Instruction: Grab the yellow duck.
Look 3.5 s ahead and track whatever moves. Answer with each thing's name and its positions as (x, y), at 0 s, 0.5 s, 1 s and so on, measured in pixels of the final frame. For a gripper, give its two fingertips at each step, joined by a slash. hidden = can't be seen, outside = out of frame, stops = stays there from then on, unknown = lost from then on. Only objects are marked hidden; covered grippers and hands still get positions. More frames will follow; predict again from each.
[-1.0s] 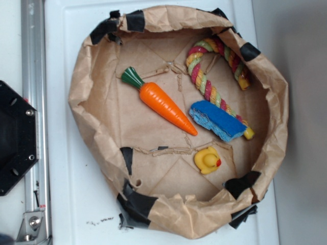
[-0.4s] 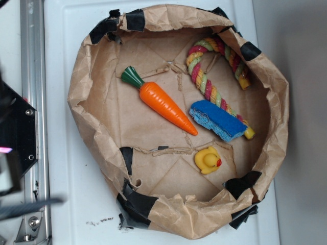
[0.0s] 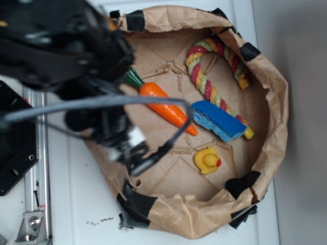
yellow rubber duck: (207, 160) (207, 160) hidden (213, 161) (206, 174) (196, 175) hidden hidden
black robot gripper: (122, 149)/(111, 105) (204, 156)/(193, 122) (214, 176)/(205, 139) (223, 173)/(215, 142) (209, 186)/(205, 156) (200, 190)/(198, 164) (186, 189)/(185, 162) (155, 170)/(155, 140)

